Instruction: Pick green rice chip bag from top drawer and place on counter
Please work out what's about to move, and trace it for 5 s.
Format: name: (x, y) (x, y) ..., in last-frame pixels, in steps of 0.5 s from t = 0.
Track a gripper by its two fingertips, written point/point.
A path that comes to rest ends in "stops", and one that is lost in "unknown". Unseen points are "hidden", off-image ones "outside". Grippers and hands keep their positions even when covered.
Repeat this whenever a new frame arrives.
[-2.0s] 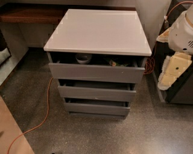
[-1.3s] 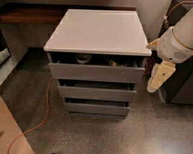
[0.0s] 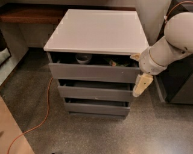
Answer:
green rice chip bag: (115, 60) (115, 60) (115, 60) (115, 60) (115, 60) (115, 60) (115, 60) (115, 60) (115, 61) (116, 65) (116, 69)
gray wooden drawer: (96, 65) (96, 65) (96, 65) (96, 65) (96, 65) (96, 65) (96, 65) (96, 65) (96, 66) (96, 69) (96, 72)
white bowl: (84, 57) (84, 57) (84, 57) (84, 57) (84, 57) (84, 57) (84, 57) (84, 58) (84, 58) (83, 61) (82, 65)
robot gripper: (130, 57)/(135, 95) (130, 60)/(134, 97) (126, 63)/(129, 98) (122, 64)/(123, 97) (118, 62)/(118, 93) (114, 61)/(114, 90) (111, 61)/(111, 88) (109, 63)/(108, 85) (107, 65)/(106, 82) (107, 71)/(107, 79) (108, 75)/(107, 83)

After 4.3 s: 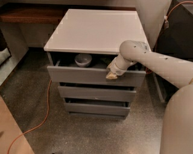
green rice chip bag: (115, 63) (116, 67) (116, 70) (116, 72) (116, 74) (116, 75) (116, 76) (116, 78) (116, 80) (116, 82) (116, 83)
gray wooden drawer: (96, 68) (96, 71) (96, 74) (96, 76) (96, 77) (95, 78) (95, 79) (95, 81) (95, 82) (95, 83) (94, 85)
white bowl: (83, 60) (83, 64) (82, 67) (81, 69) (81, 71) (80, 72) (80, 73) (80, 75) (79, 76) (79, 78) (79, 79)
robot gripper: (107, 69)/(107, 77) (108, 74)/(107, 82) (108, 77)/(107, 85) (108, 80)/(108, 87) (109, 82)/(108, 90) (109, 84)/(108, 91) (109, 86)/(108, 92) (109, 88)/(108, 94) (111, 84)/(108, 97) (116, 76)/(108, 100) (120, 68)/(108, 103)

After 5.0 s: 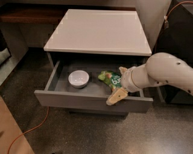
green rice chip bag: (116, 83) (116, 83) (116, 83) (116, 83) (116, 83) (116, 83) (116, 83) (114, 83) (110, 82) (109, 78) (109, 74)
robot gripper: (120, 68)/(108, 103) (121, 65)/(109, 94) (119, 65)/(106, 89) (116, 68)/(103, 89) (115, 70)/(102, 90) (115, 72)/(103, 91) (114, 75)/(103, 92) (111, 81)/(107, 88) (109, 81)/(106, 86) (108, 76)/(105, 81) (108, 73)/(105, 78)

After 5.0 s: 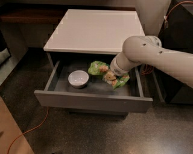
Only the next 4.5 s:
green rice chip bag: (109, 74) (109, 68) (110, 61) (112, 54) (112, 51) (112, 49) (113, 43) (115, 38) (117, 37) (118, 37)
robot gripper: (108, 73)/(105, 78) (110, 66)/(106, 71) (111, 58)/(108, 64) (113, 51)/(110, 58) (113, 49)/(111, 55) (113, 46)/(111, 52) (114, 40)/(112, 47) (115, 35)/(113, 42) (116, 34)/(114, 41) (117, 34)/(115, 41)

